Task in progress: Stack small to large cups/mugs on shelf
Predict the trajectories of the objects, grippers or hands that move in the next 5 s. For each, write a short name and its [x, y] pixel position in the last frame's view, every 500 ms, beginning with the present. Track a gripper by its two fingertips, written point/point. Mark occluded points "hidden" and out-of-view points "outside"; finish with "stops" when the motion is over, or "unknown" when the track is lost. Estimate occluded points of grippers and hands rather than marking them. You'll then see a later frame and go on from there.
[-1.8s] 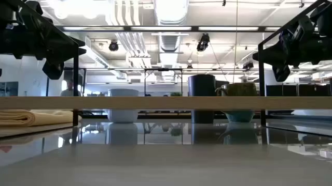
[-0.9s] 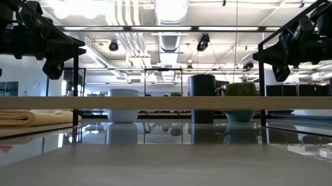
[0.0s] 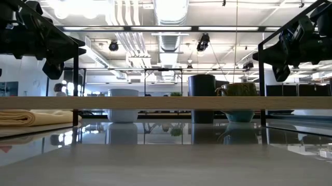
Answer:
robot's right gripper: [252, 64]/[252, 64] [252, 61]/[252, 61] outside [250, 37]/[253, 40] [254, 72]/[263, 76] [250, 80]/[261, 84] [257, 86]/[271, 90] [244, 93]/[258, 97] [246, 98]/[260, 101] [233, 68]/[244, 74] [202, 63]/[210, 69]

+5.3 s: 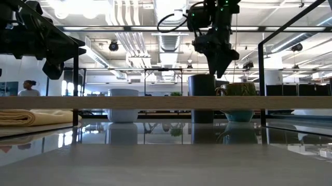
tall black cup: [202, 99] [202, 99] [201, 99] [203, 56] [232, 34] [250, 28] [254, 42] [252, 50] [253, 52] stops
robot's right gripper: [211, 81]/[217, 83] [204, 85]/[210, 87] [203, 91]/[203, 91] [204, 49]/[205, 49] [229, 14]/[229, 14] [237, 27]/[237, 27] [239, 43]/[239, 43] [237, 49]/[237, 49] [237, 48]/[237, 49] [237, 40]/[236, 44] [238, 13]/[243, 19]

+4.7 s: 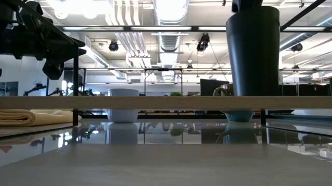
green and blue glazed mug: [238, 102] [238, 102] [238, 102] [238, 102] [238, 102] [238, 102] [238, 102] [238, 102] [238, 102] [237, 102] [232, 97]
robot's right gripper: [237, 23]/[237, 29] [245, 12]/[251, 18] [247, 8]/[252, 14] [233, 25]/[237, 29] [252, 71]/[259, 72] [251, 83]/[265, 85] [244, 87]/[259, 89] [248, 99]/[263, 101] [251, 105]/[261, 106] [249, 104]/[257, 106] [248, 104]/[250, 105]

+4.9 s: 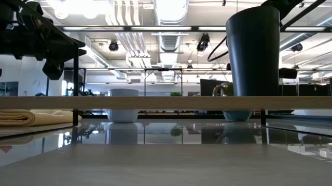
green and blue glazed mug: [237, 101] [216, 79] [195, 57] [177, 37] [172, 25] [176, 24] [180, 40] [181, 48] [182, 51] stops
robot's right gripper: [250, 105]/[252, 105] [231, 92]/[233, 93] [202, 66]/[203, 66] [186, 45]/[188, 46] [181, 41]/[182, 42] [180, 39]/[182, 41] [183, 60]/[185, 61] [182, 66]/[184, 66] [186, 67]/[188, 68] [183, 66]/[190, 69] [181, 48]/[189, 53]

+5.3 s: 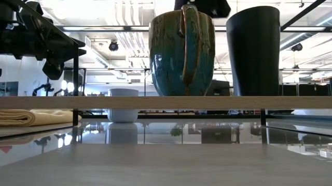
robot's left gripper: [84, 53]/[83, 48] [84, 52]/[83, 46] outside [84, 16]/[84, 11] [101, 32]/[103, 28] [119, 59]/[120, 56] [123, 81]/[122, 80] [125, 86]/[124, 85] [122, 97]/[121, 96] stops
robot's right gripper: [171, 25]/[179, 33] [160, 1]/[167, 10] [160, 5]/[167, 12] [163, 12]/[171, 19] [194, 5]/[205, 11] [207, 6]/[218, 11] [207, 5]/[220, 11] [208, 10]/[221, 15] stops

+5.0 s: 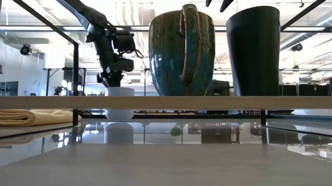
white mug: [120, 104] [119, 104] [121, 106] [124, 106] [127, 106] [130, 106] [129, 106] [131, 106] stops
robot's left gripper: [120, 98]/[120, 98] [116, 98]/[116, 98] [117, 88]/[121, 87] [108, 92]/[110, 92] [109, 95]/[110, 95] [120, 100]/[121, 100] [113, 106]/[114, 105] [108, 107]/[109, 106] [116, 94]/[116, 93] [115, 96]/[115, 95] [119, 93]/[120, 92]
robot's right gripper: [209, 12]/[221, 17] [210, 15]/[222, 20] [210, 16]/[223, 20] [210, 16]/[223, 20] [196, 21]/[204, 25] [163, 44]/[163, 44] [158, 53]/[158, 53] [160, 57]/[160, 57] [163, 63]/[163, 63] [158, 76]/[158, 76] [157, 87]/[157, 88]

